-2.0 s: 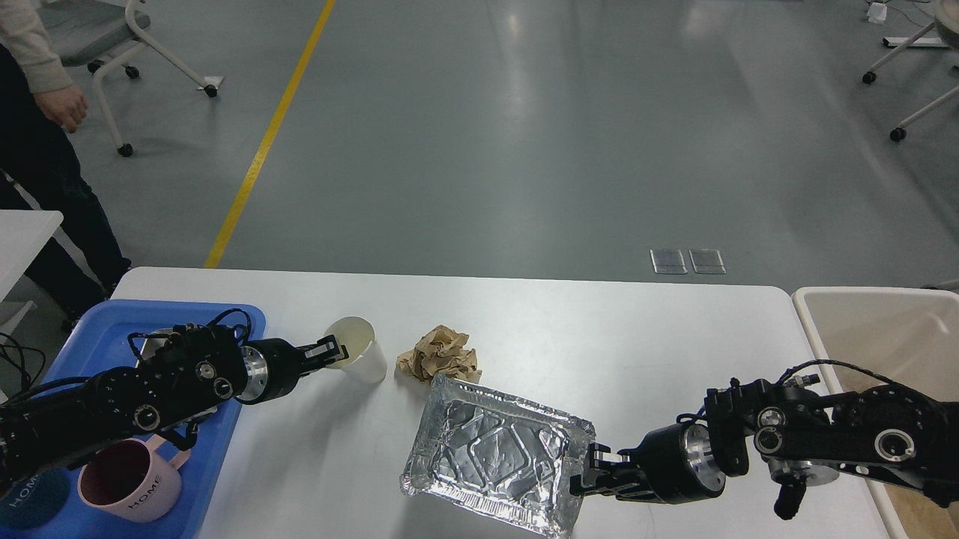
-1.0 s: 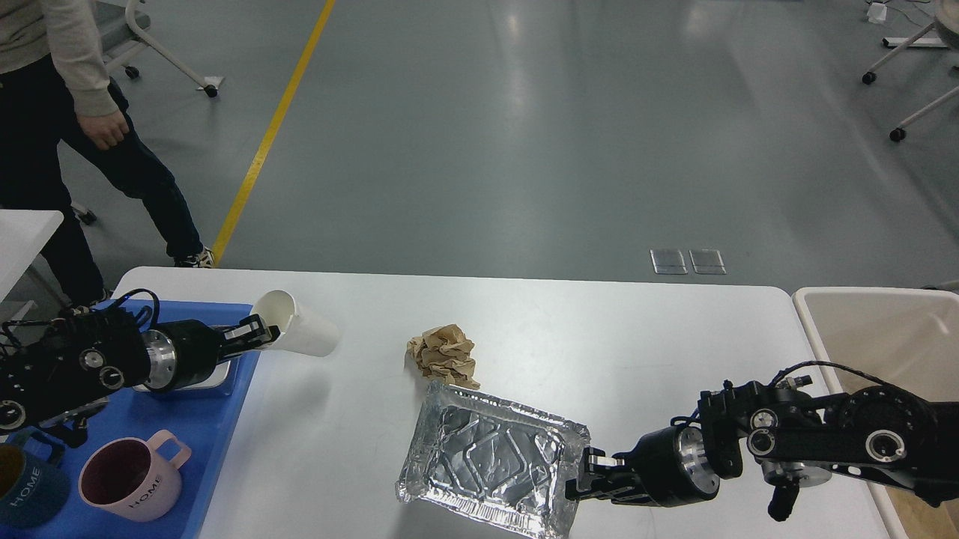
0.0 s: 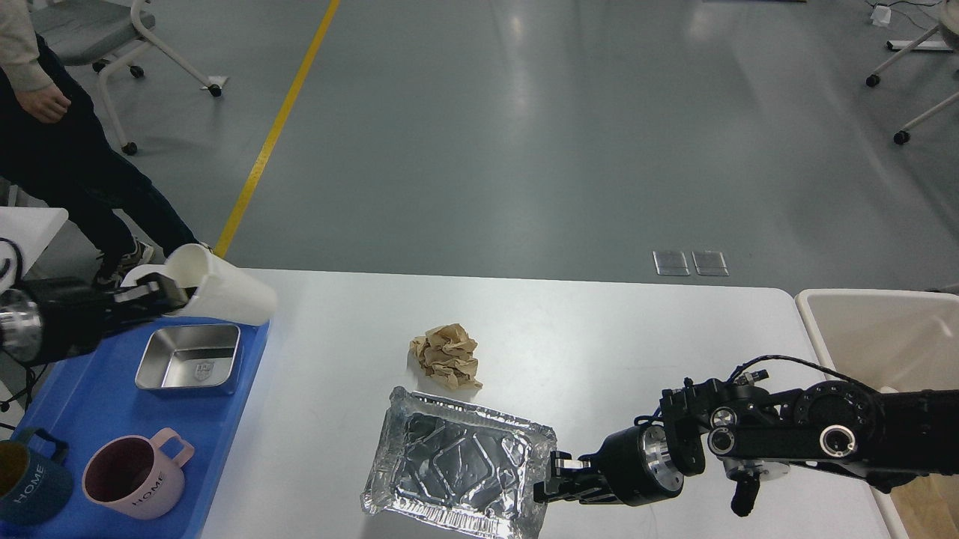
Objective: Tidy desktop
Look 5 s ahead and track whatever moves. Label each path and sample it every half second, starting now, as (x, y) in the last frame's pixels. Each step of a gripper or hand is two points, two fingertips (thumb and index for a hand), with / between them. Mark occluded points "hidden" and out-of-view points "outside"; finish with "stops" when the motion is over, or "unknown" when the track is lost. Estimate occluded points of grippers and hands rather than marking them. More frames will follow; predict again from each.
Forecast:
white paper cup: (220, 286) (375, 332) (429, 415) (451, 462) (468, 471) (483, 478) (492, 472) (504, 458) (511, 455) stops
aluminium foil tray: (460, 464) (460, 466) (454, 469) (451, 470) (452, 471) (454, 471) (456, 465) (469, 454) (476, 451) stops
hand on the right: (34, 115)/(48, 121) (42, 94)/(58, 103) (123, 89)/(136, 97) (168, 59)/(179, 69) outside outside outside outside outside outside outside
robot's left gripper: (205, 292)/(205, 292) (362, 331)/(362, 332) (414, 408)/(413, 407) (449, 441)/(423, 434) (511, 423)/(478, 419) (517, 366)/(478, 371) (276, 279)/(239, 307) (72, 275)/(33, 316) (98, 283)/(64, 324) (272, 275)/(239, 309) (362, 308)/(328, 338)
robot's right gripper: (532, 497)/(532, 497) (532, 498)/(532, 498) (524, 497)/(524, 497) (524, 501)/(524, 501) (524, 498)/(524, 498) (521, 501)/(521, 501) (526, 493)/(526, 493) (541, 479)/(541, 479) (545, 478)/(545, 478) stops

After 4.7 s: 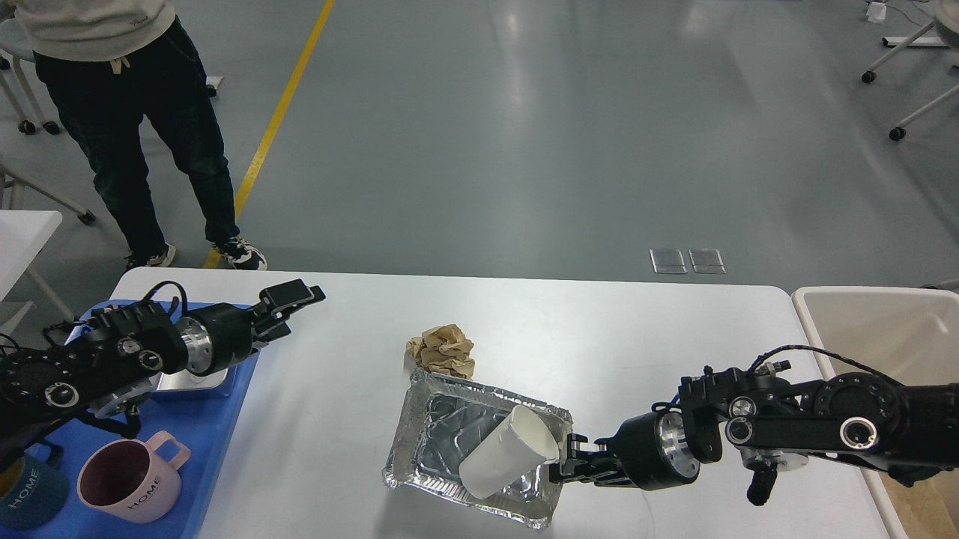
white paper cup: (508, 452) (508, 450) (511, 448) (512, 447) (512, 446) (512, 446) (513, 446) (513, 453) (510, 461) (504, 463) (503, 475)
crumpled brown paper: (444, 358) (444, 358) (445, 357) (445, 355) (450, 352) (453, 348) (439, 343) (364, 329) (257, 318) (237, 300) (341, 307)
hand on the right: outside outside outside (139, 6)/(147, 13) (149, 18)/(169, 19) (158, 30)/(184, 29) (162, 37)/(190, 35) stops
robot's left gripper: (322, 292)/(290, 324) (390, 313)/(356, 341) (436, 319)/(400, 345) (443, 330)/(413, 349) (442, 339)/(437, 342) (447, 337)/(447, 337) (422, 329)/(421, 329) (337, 320)/(337, 321) (237, 300)/(237, 300) (185, 288)/(184, 289) (365, 287)/(364, 288)

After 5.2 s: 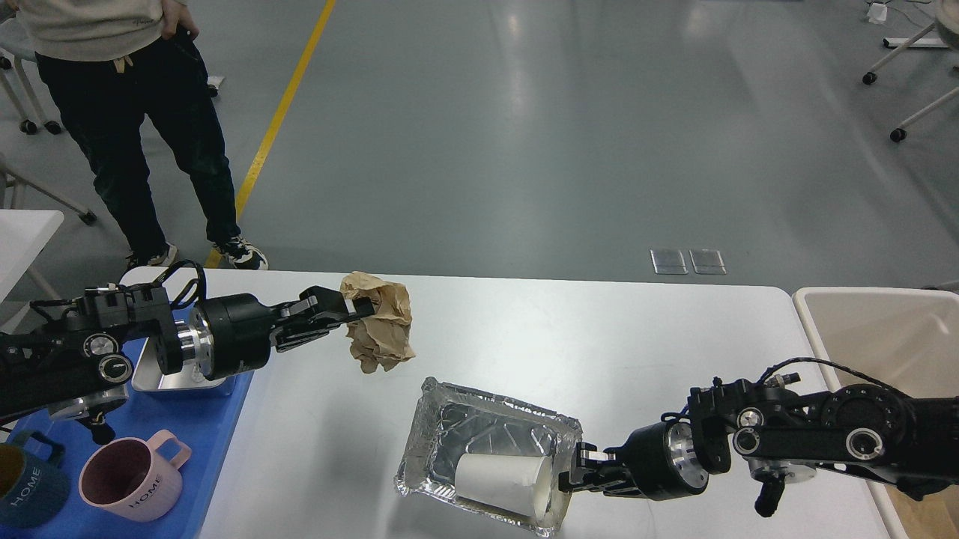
white paper cup: (503, 482) (498, 470) (499, 468) (501, 468) (534, 445) (592, 398) (651, 352) (763, 335) (900, 320) (913, 434) (881, 478)
crumpled brown paper: (378, 320) (437, 367) (442, 389) (445, 412) (482, 383) (551, 332) (619, 280) (745, 271) (892, 269) (899, 383) hidden
aluminium foil tray: (489, 457) (483, 448) (483, 445) (485, 445) (520, 420) (585, 371) (649, 322) (765, 310) (901, 303) (916, 413) (890, 463)
hand on the right: (166, 37)/(195, 34) (165, 37)/(193, 34) (165, 37)/(193, 34) (165, 37)/(193, 34) (164, 38)/(193, 35) (163, 39)/(191, 37) (162, 40)/(190, 39) (163, 41)/(191, 40) (164, 41)/(192, 40) (161, 3)/(169, 9) (136, 5)/(166, 9)
robot's left gripper: (372, 303)/(371, 304) (435, 347)/(433, 349) (450, 368)/(432, 380) (434, 335)/(403, 361) (384, 325)/(356, 355) (294, 328)/(271, 366) (229, 255)/(222, 301) (149, 214)/(194, 261) (123, 241)/(180, 278) stops
robot's right gripper: (556, 487)/(556, 487) (549, 476)/(549, 476) (548, 468)/(548, 468) (550, 469)/(550, 469) (551, 446)/(551, 446) (606, 423)/(606, 423) (690, 371)/(690, 371) (806, 333)/(806, 333) outside outside outside

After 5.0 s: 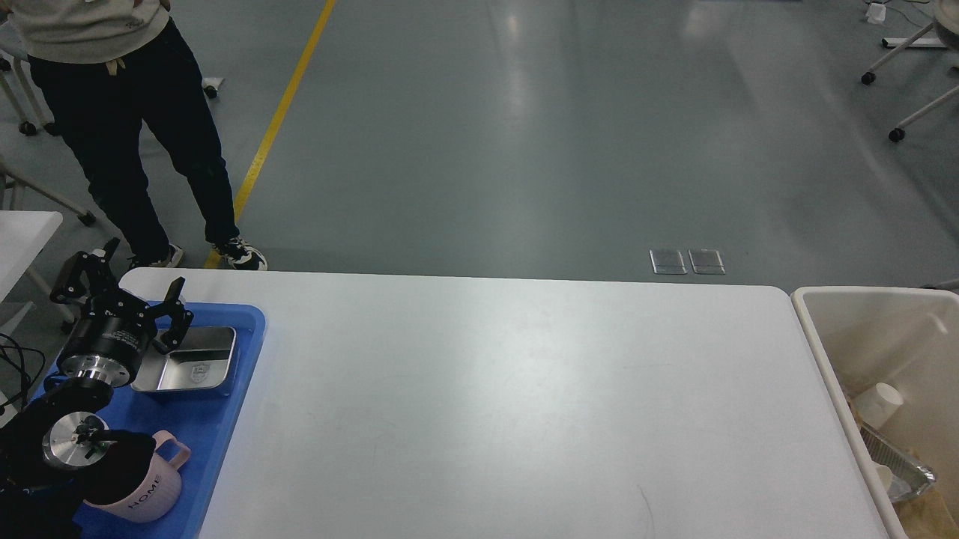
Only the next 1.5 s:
robot's left gripper: (118, 244)/(177, 280) (97, 248)/(154, 285) (62, 237)/(120, 277) (75, 194)/(139, 234)
robot's right gripper: outside (865, 174)/(842, 237) (789, 132)/(719, 162) (749, 184)/(683, 207)

